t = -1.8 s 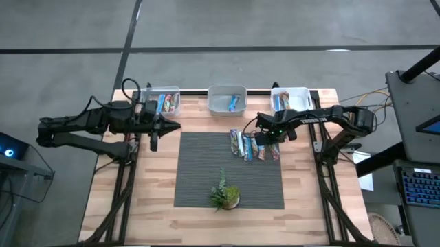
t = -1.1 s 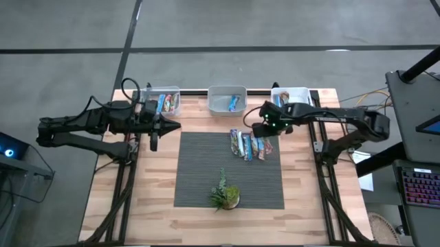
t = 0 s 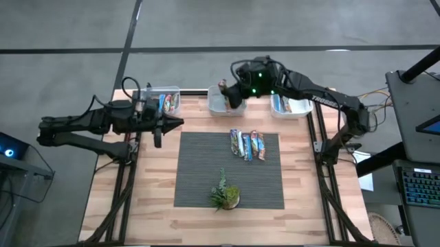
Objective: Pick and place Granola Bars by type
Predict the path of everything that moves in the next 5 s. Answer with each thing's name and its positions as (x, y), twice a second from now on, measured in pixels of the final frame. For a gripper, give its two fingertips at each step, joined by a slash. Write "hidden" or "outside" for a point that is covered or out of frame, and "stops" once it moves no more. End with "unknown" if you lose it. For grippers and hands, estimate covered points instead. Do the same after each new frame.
red granola bar: (225, 95) (216, 80) (217, 80) (215, 84) stops
robot's left gripper: (184, 121)/(184, 121) (195, 115)/(196, 121) (197, 109)/(198, 115) (202, 102)/(204, 110) (210, 95)/(213, 103) (216, 93)/(218, 100) (214, 88)/(218, 95) (214, 86)/(217, 94) (208, 88)/(211, 95) (211, 89)/(214, 96) (217, 92)/(220, 100)
robot's right gripper: (222, 92)/(223, 92) (213, 76)/(213, 75) (213, 77)/(214, 75) (212, 83)/(212, 81) stops

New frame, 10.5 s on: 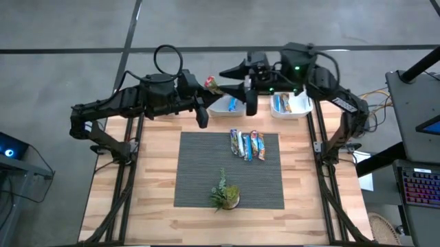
red granola bar: (214, 86) (210, 82) (187, 69) (165, 59) (154, 55) (154, 61) (153, 83) (154, 105) (155, 121) (154, 127) (154, 128)
robot's left gripper: (220, 91)/(221, 94) (215, 85)/(216, 87) (191, 72)/(193, 74) (164, 70)/(166, 71) (156, 69)/(158, 69) (149, 77)/(151, 77) (150, 89)/(152, 89) (154, 106)/(155, 106) (156, 101)/(158, 101) (164, 103)/(166, 103) (176, 118)/(177, 120)
robot's right gripper: (218, 87)/(220, 76) (236, 78)/(239, 66) (238, 82)/(241, 71) (237, 84)/(240, 72) (236, 87)/(239, 75) (234, 90)/(238, 79) (235, 93)/(238, 82) stops

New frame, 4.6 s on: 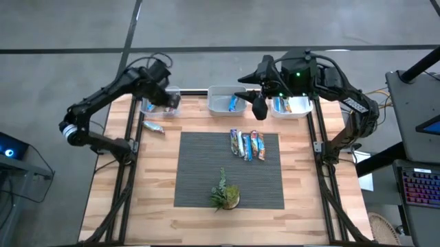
robot's left gripper: (167, 105)/(169, 106) (176, 120)/(177, 121) (167, 124)/(167, 124) (160, 129)/(161, 130) (156, 129)/(156, 130) (164, 121)/(164, 122) (166, 122)/(166, 125) (160, 125)/(157, 132) (162, 128)/(159, 134) stops

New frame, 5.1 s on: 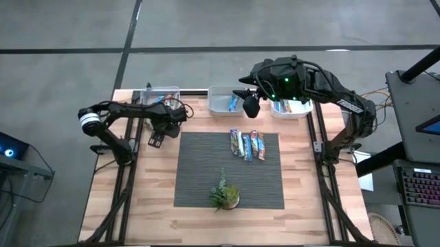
red granola bar: (155, 127) (155, 124) (154, 117) (155, 102) (155, 91) (157, 92) (159, 96) (159, 100) (159, 103) (159, 105) (157, 106)
robot's left gripper: (161, 130)/(158, 136) (158, 133)/(157, 135) (161, 124)/(160, 125) (171, 101)/(171, 102) (162, 84)/(163, 85) (160, 83)/(161, 83) (162, 86)/(163, 87) (159, 93)/(162, 94) (161, 97)/(165, 98) (176, 100)/(176, 100) (198, 111)/(198, 111)
robot's right gripper: (234, 92)/(239, 82) (234, 92)/(239, 82) (234, 92)/(239, 81) (234, 92)/(239, 81) (234, 92)/(239, 81) (234, 92)/(239, 81) (234, 93)/(239, 82) (234, 93)/(239, 82) (235, 93)/(239, 82) (235, 93)/(240, 83) (245, 104)/(250, 94)

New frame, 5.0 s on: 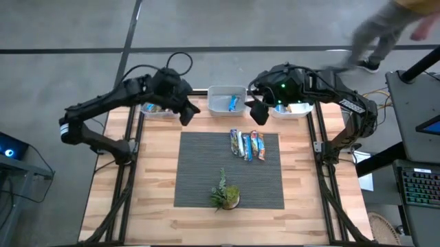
robot's left gripper: (198, 111)/(198, 111) (198, 114)/(198, 114) (197, 113)/(197, 113) (197, 113)/(197, 113) (196, 114)/(196, 114) (190, 121)/(190, 121) (184, 119)/(184, 119) stops
robot's right gripper: (245, 104)/(250, 94) (247, 112)/(253, 104) (256, 129)/(264, 124) (259, 137)/(268, 135) (260, 138)/(269, 137) (259, 140)/(268, 140) (256, 142)/(265, 142) (258, 143)/(266, 143) (258, 143)/(267, 143) (256, 142)/(264, 142) (259, 143)/(262, 143)

